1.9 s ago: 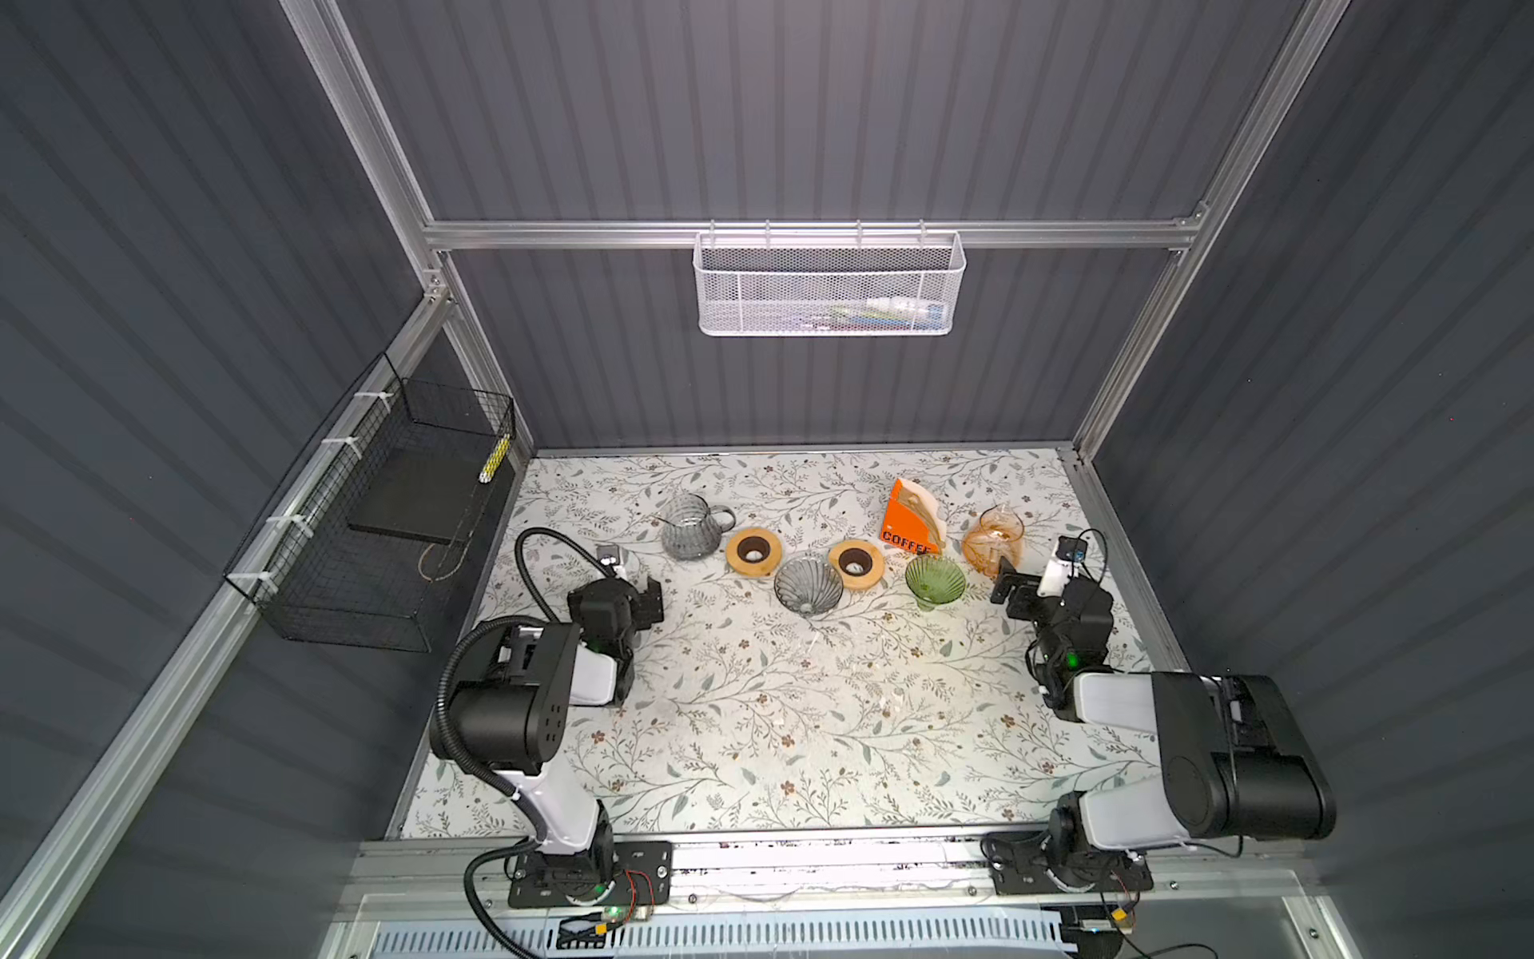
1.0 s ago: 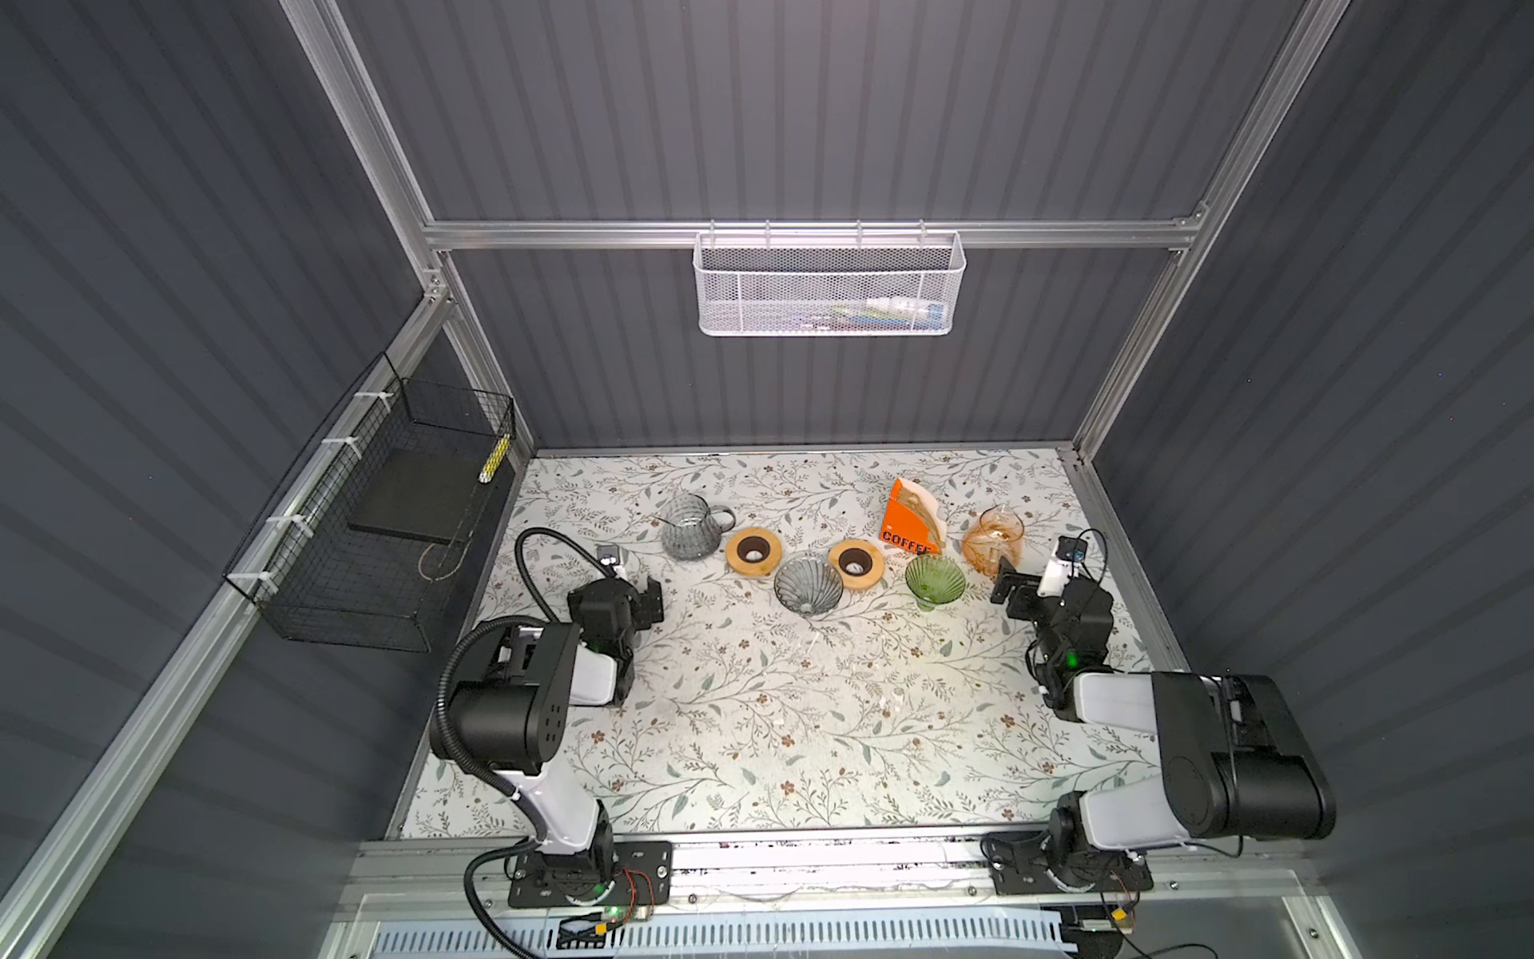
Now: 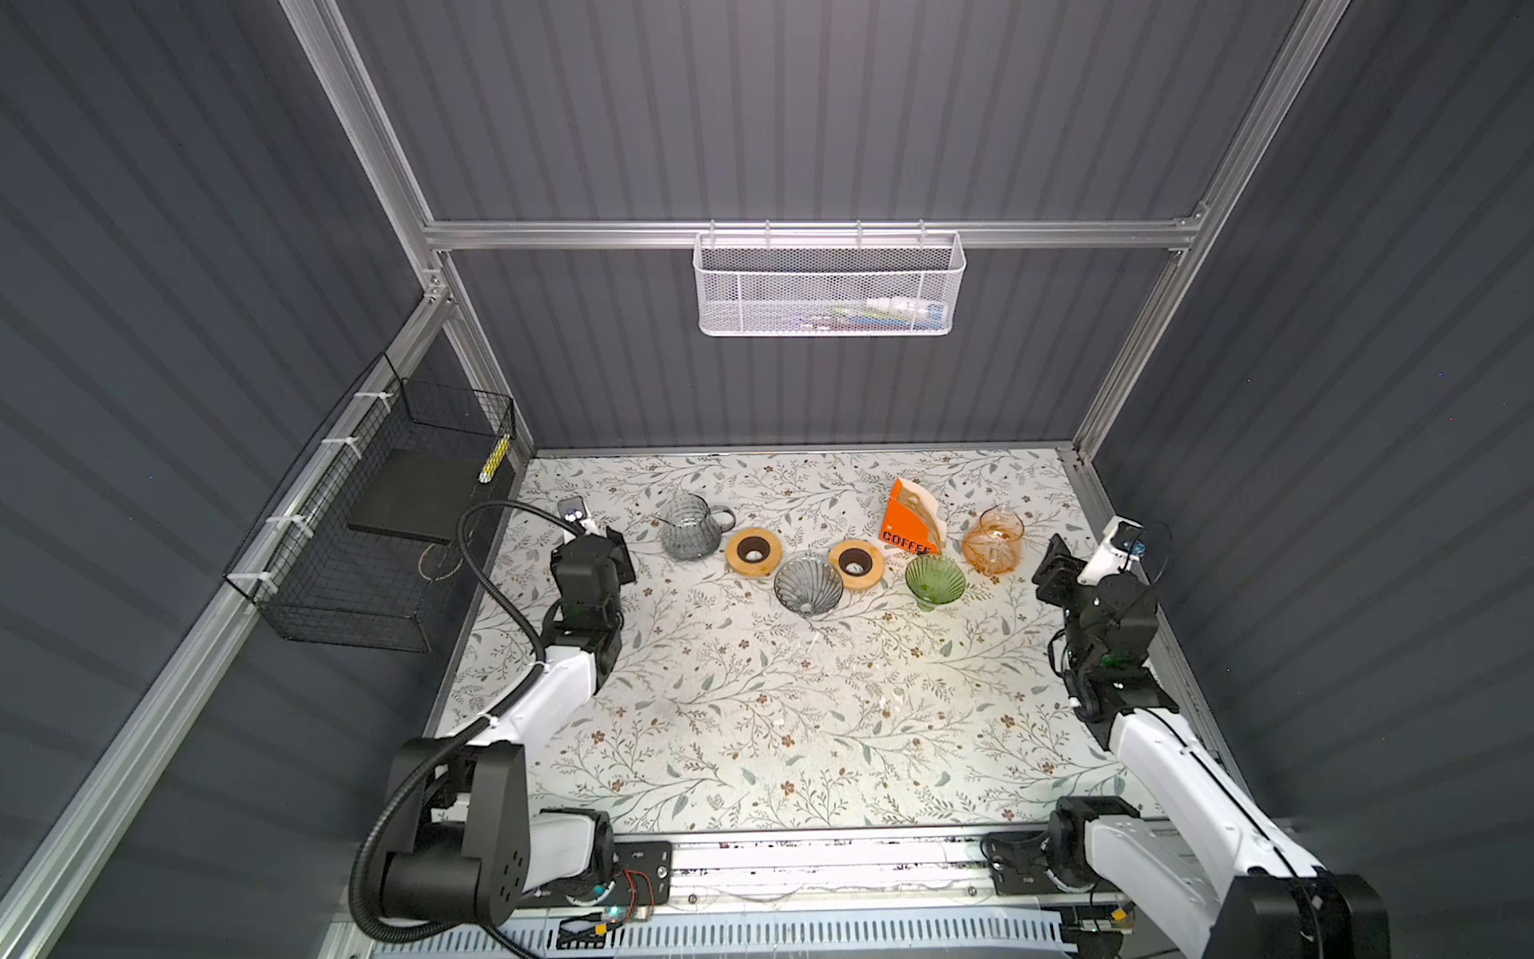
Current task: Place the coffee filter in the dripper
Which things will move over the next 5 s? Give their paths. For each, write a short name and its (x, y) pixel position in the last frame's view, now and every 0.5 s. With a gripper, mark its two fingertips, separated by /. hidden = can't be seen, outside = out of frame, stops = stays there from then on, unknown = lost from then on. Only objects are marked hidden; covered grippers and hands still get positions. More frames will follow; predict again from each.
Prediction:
orange glass carafe: (992, 542) (992, 542) (992, 542) (992, 542) (992, 542) (992, 542) (995, 542) (995, 542) (989, 543) (972, 546) (928, 561)
robot's left gripper: (572, 537)/(605, 527) (630, 556)/(661, 549) (662, 569)/(691, 563) (669, 572)/(699, 567) (675, 568)/(704, 563) (675, 568)/(704, 563) (673, 565)/(703, 561) (674, 566)/(703, 564) (679, 577)/(708, 575) stops
robot's right gripper: (1054, 538)/(1096, 552) (1011, 558)/(1043, 570) (993, 550)/(1018, 559) (984, 558)/(1007, 567) (986, 563)/(1004, 568) (986, 562)/(1001, 566) (991, 561)/(999, 563) (991, 565)/(999, 567) (995, 568)/(1004, 569) (992, 568)/(1002, 569) (954, 583)/(963, 581)

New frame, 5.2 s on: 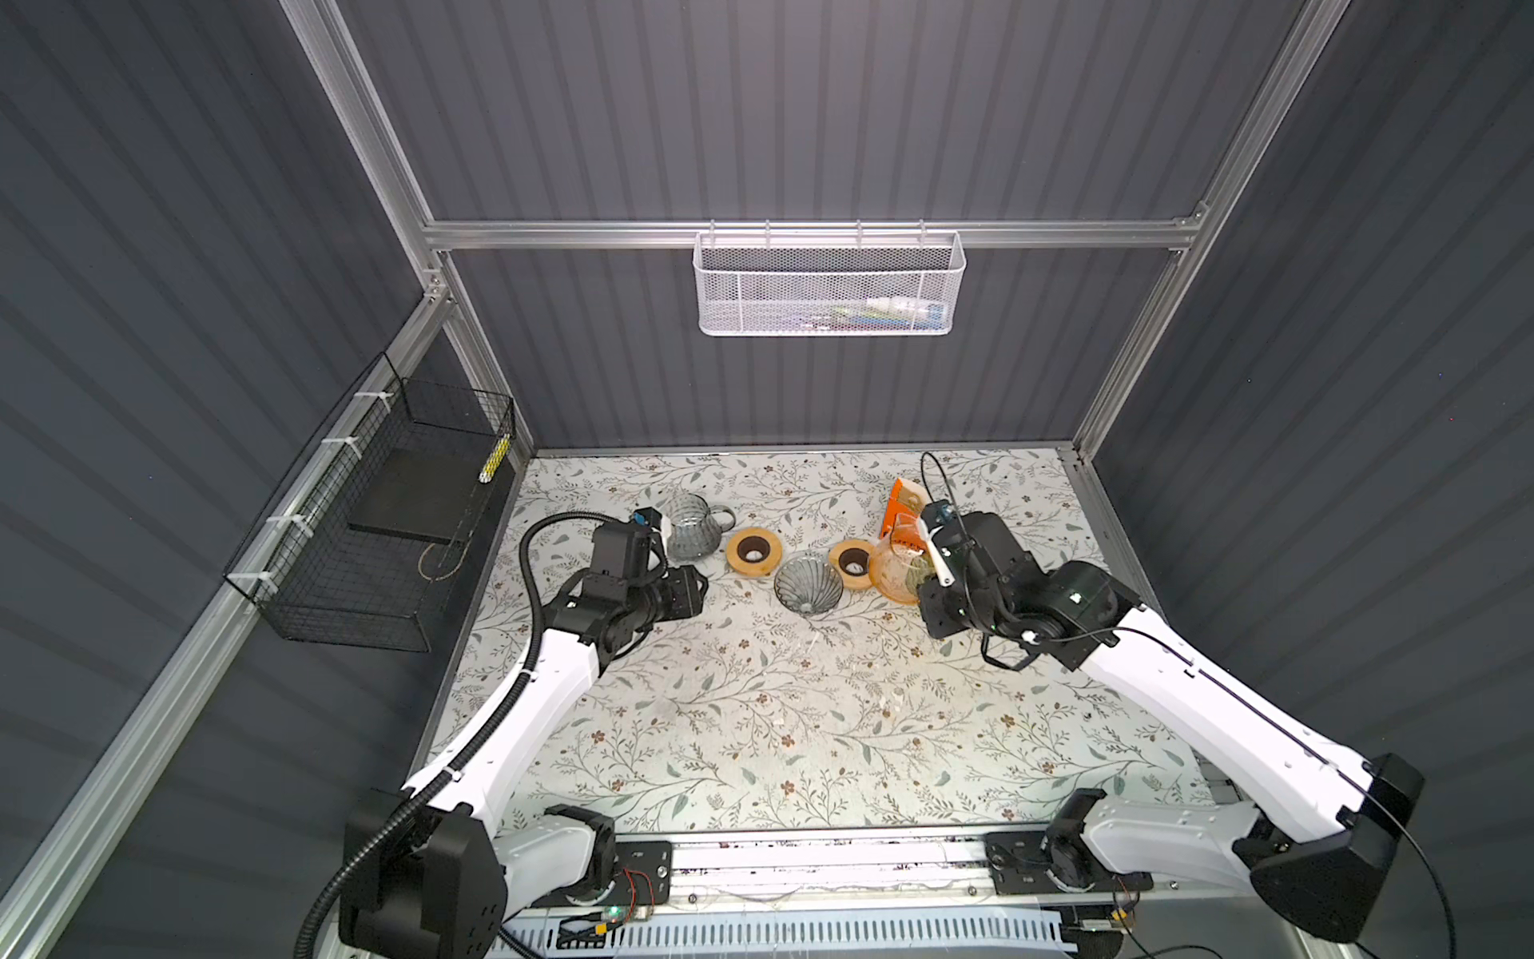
orange glass carafe: (904, 571) (843, 628) (782, 685) (732, 737) (729, 758) (733, 762) (736, 758) stops
robot's left gripper: (677, 582)/(705, 579) (667, 590)/(695, 585) (657, 604)/(686, 599) (658, 604)/(687, 599) (656, 602)/(685, 597) (657, 600)/(686, 594) (657, 607)/(686, 601) (657, 606)/(686, 601) (657, 606)/(686, 601) (655, 604)/(685, 598) (667, 580)/(698, 574)
robot's right gripper: (925, 592)/(934, 590) (829, 659)/(836, 652) (790, 713)/(795, 704) (770, 746)/(774, 737) (765, 767)/(768, 758) (767, 770)/(770, 760) (769, 768)/(772, 758) (770, 762)/(777, 742) (773, 751)/(782, 728) (779, 736)/(792, 710) (804, 622)/(827, 604)

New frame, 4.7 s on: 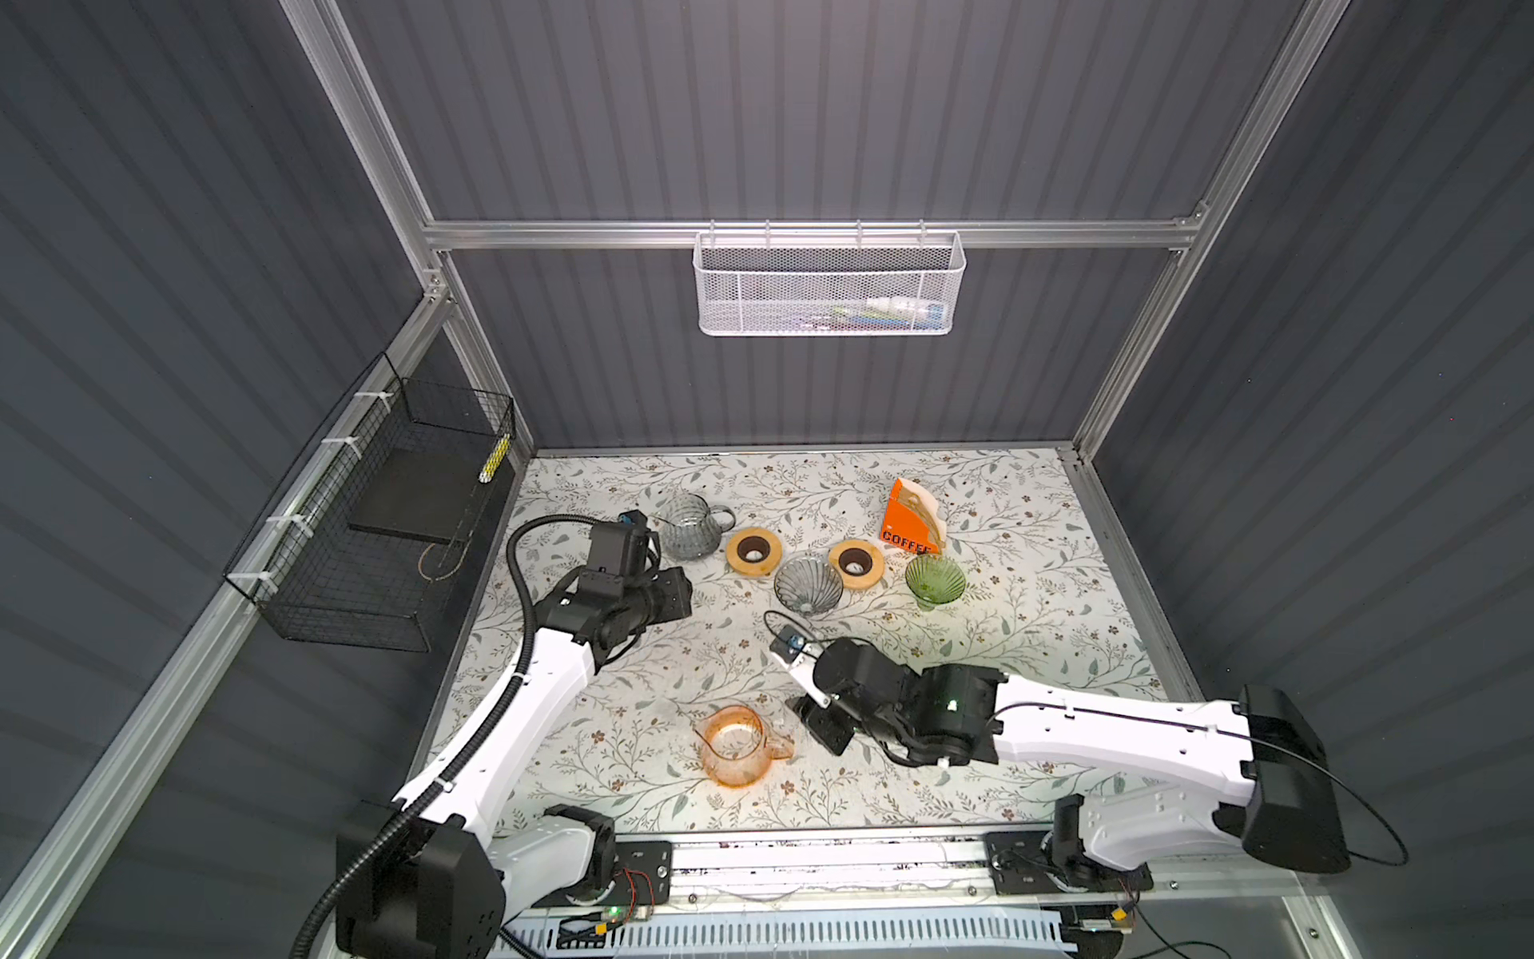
robot's right gripper: (789, 704)/(805, 679) (828, 566)/(854, 554) (858, 548)/(883, 546) (864, 558)/(889, 558) (864, 557)/(890, 557) (859, 554)/(887, 554) (857, 555)/(884, 555) stops

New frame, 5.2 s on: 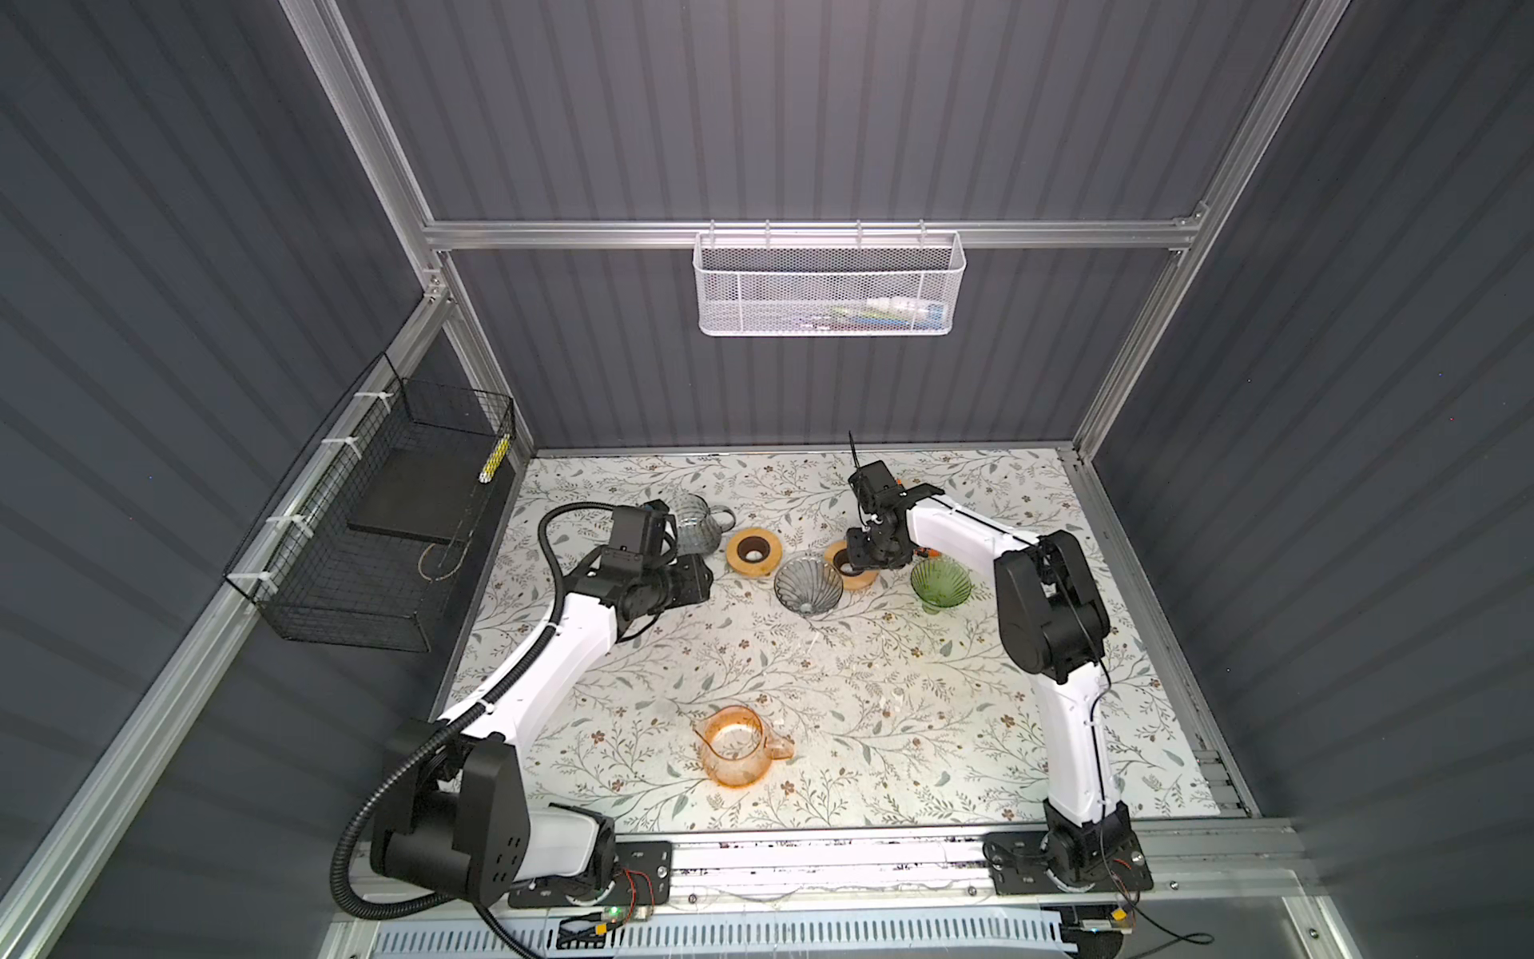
wooden ring holder: (848, 563) (848, 563) (851, 544) (833, 565) (815, 585) (794, 615) (762, 684) (742, 715) (733, 727) stops
robot's left gripper: (683, 577)/(710, 571) (681, 577)/(709, 571) (675, 575)/(704, 570) (670, 581)/(700, 575) (662, 594)/(693, 587) (648, 622)/(679, 614) (642, 626)/(673, 617) (636, 613)/(668, 603) stops
robot's right gripper: (852, 564)/(874, 563) (856, 565)/(872, 564) (860, 546)/(877, 545) (866, 532)/(884, 531) (851, 553)/(869, 550) (804, 608)/(822, 600) (769, 676)/(786, 664) (751, 710)/(768, 696) (742, 720)/(758, 706) stops

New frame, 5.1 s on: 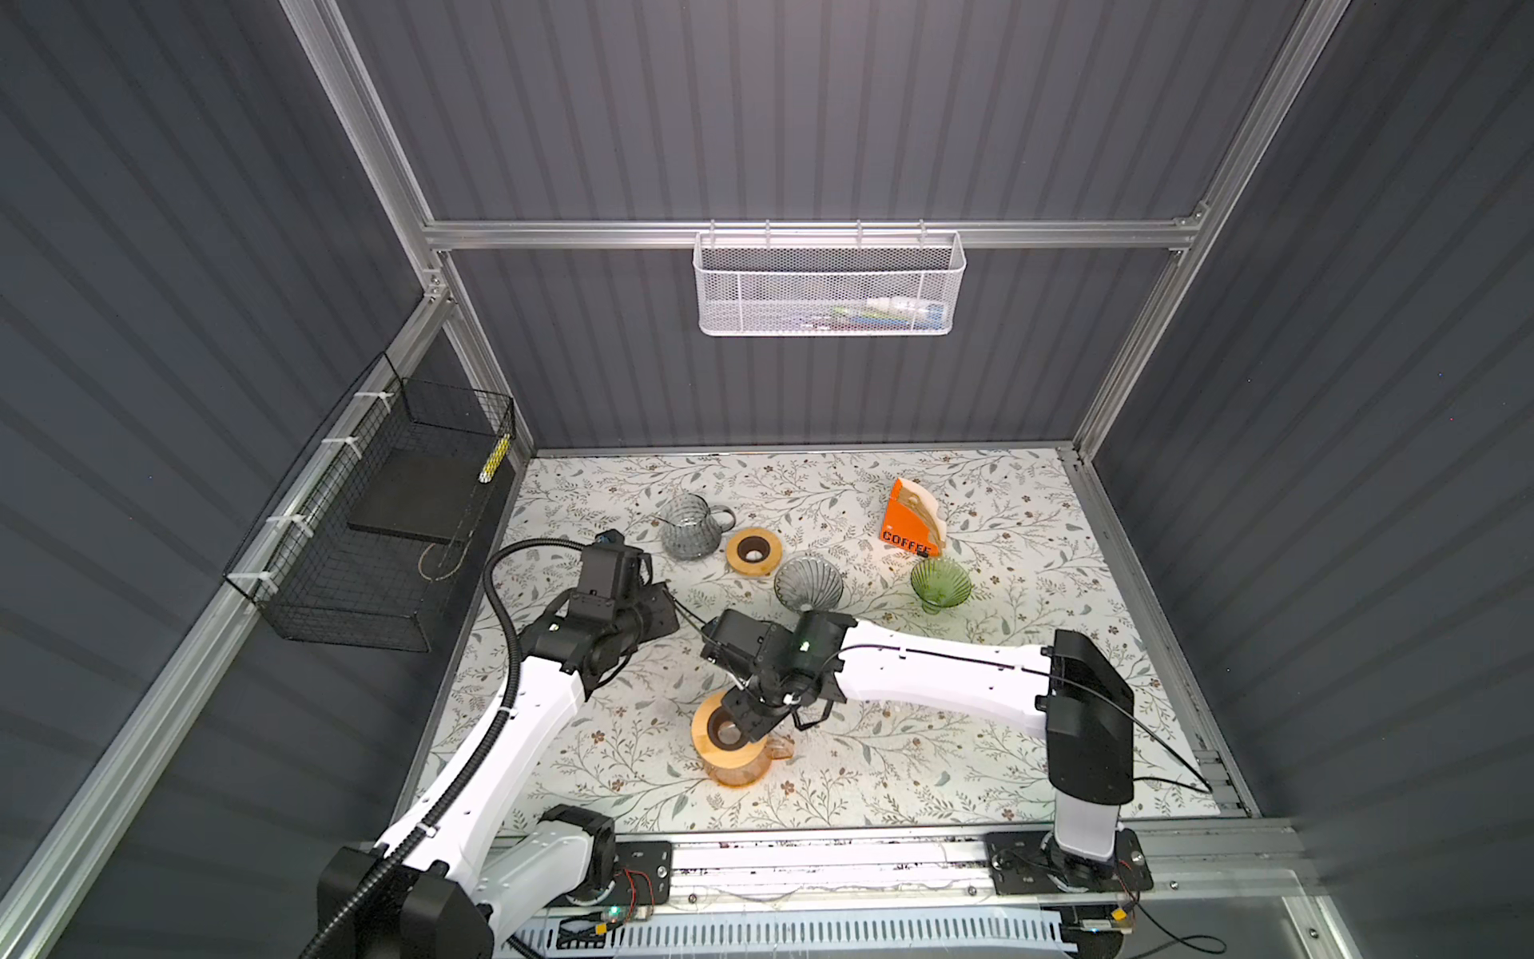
robot's left gripper: (639, 607)/(671, 597) (638, 606)/(670, 596) (638, 609)/(670, 599) (637, 611)/(669, 601) (635, 610)/(668, 600) (634, 610)/(667, 600) (633, 612)/(665, 602) (633, 613)/(665, 603) (632, 612)/(666, 602) (647, 588)/(680, 581) (670, 579)/(700, 572)
robot's right gripper: (739, 721)/(755, 707) (739, 721)/(755, 707) (737, 721)/(754, 707) (735, 720)/(755, 703) (736, 720)/(757, 703) (740, 718)/(760, 701) (742, 716)/(763, 699) (739, 718)/(760, 701) (749, 689)/(772, 673) (834, 624)/(858, 617) (855, 591)/(880, 590)

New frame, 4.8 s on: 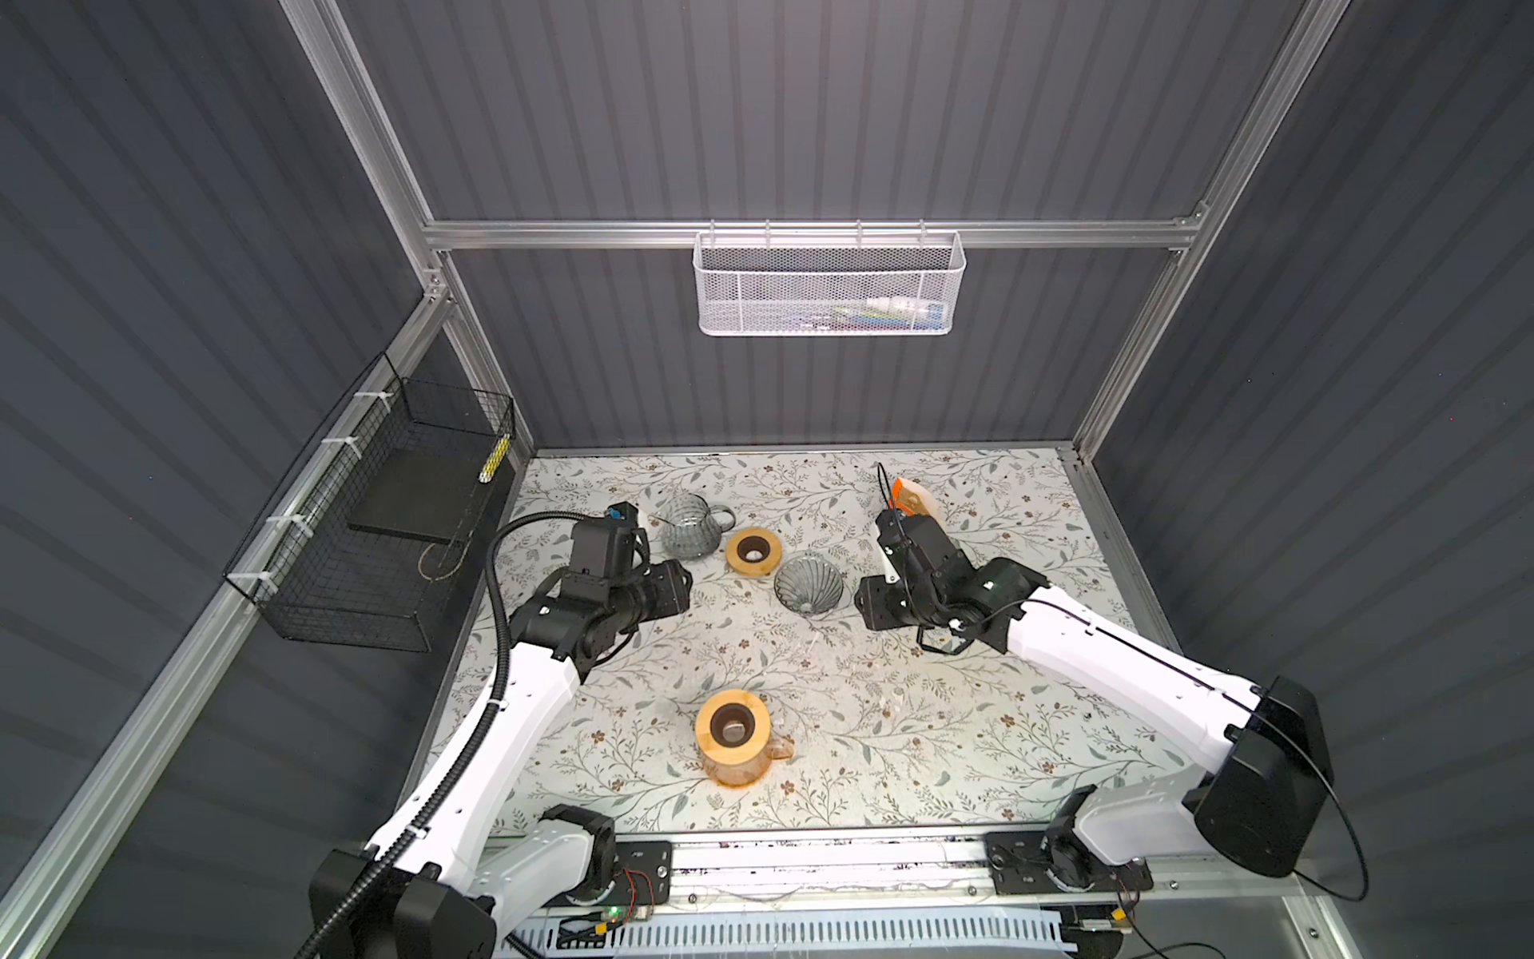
robot's left gripper: (657, 581)/(689, 575) (686, 573)/(714, 565) (695, 572)/(721, 564) (692, 582)/(718, 574) (693, 579)/(718, 570) (693, 582)/(718, 574) (693, 583)/(718, 574) (693, 583)/(719, 575) (693, 584)/(718, 576) (688, 586)/(713, 579) (671, 609)/(696, 600)
robot's right gripper: (856, 601)/(881, 598) (838, 577)/(860, 577) (825, 571)/(844, 570) (827, 576)/(845, 576) (827, 581)/(844, 581) (826, 587)/(842, 587) (826, 592)/(839, 591) (827, 589)/(835, 589) (824, 583)/(827, 583) (831, 585)/(834, 585) (823, 595)/(826, 594)

